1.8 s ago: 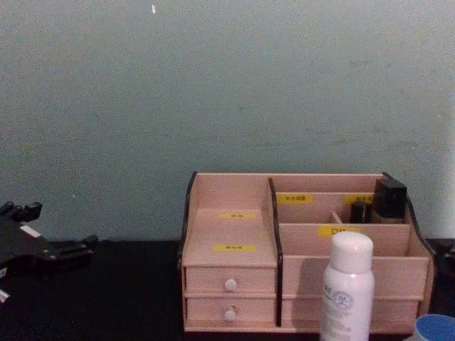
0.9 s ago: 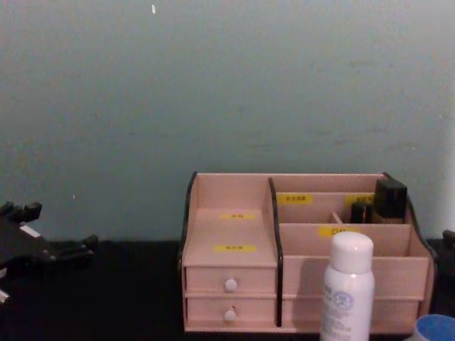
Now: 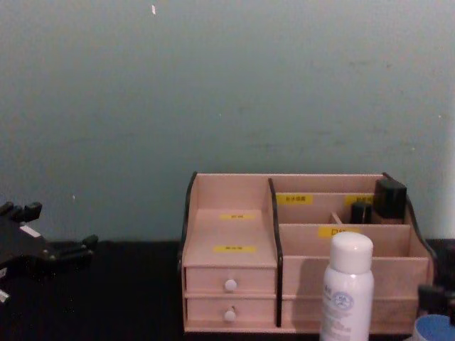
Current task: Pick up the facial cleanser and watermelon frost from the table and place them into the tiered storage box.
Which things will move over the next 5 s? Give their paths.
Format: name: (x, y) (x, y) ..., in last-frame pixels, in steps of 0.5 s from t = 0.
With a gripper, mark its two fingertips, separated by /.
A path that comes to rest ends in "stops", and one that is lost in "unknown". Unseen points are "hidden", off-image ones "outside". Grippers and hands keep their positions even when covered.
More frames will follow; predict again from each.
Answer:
white spray bottle: (347, 307) (347, 307) (347, 307) (347, 307) (347, 307) (347, 307) (349, 281) (348, 232) (341, 163) (333, 159) (327, 170)
robot's right gripper: (426, 291)/(454, 252) (385, 322)/(407, 278) (353, 321)/(375, 283) (335, 316)/(358, 281) (335, 315)/(358, 281) (338, 307)/(353, 286) (338, 305)/(352, 284) (346, 211)/(361, 197) (335, 150)/(354, 141) (325, 147)/(344, 139) (318, 155)/(337, 147)

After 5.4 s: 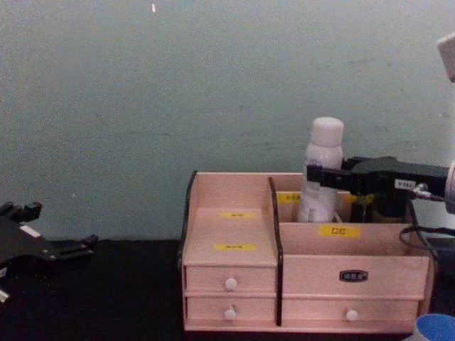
white spray bottle: (321, 178) (320, 189) (318, 199) (317, 203) stops
robot's right gripper: (312, 171)/(332, 163) (310, 188)/(329, 179) (311, 186)/(329, 177) (305, 189)/(336, 174) (319, 170)/(351, 155) (385, 173)/(418, 158) outside outside outside outside outside

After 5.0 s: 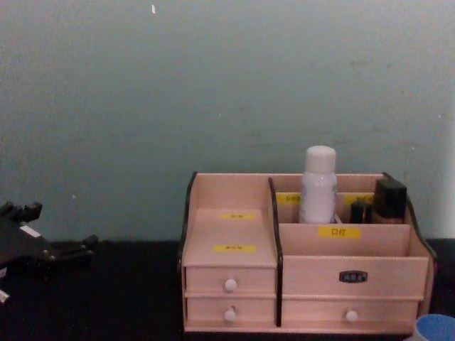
frosted jar with blue lid: (432, 340) (432, 340) (430, 340) (412, 326) (390, 308) (328, 239) (277, 205) (245, 207) (230, 213) (230, 216) (230, 219)
robot's right gripper: outside outside outside outside (400, 309)/(416, 286) (330, 227)/(347, 207) (274, 191)/(294, 174) (240, 197)/(260, 180) (222, 204)/(243, 188) (223, 206)/(244, 192) (223, 207)/(244, 192)

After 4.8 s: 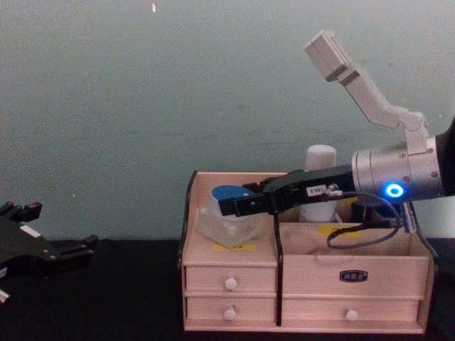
robot's right gripper: (224, 207)/(244, 192) (221, 210)/(248, 190) (222, 198)/(252, 177) (254, 168)/(284, 147) (369, 187)/(400, 169) outside outside stops

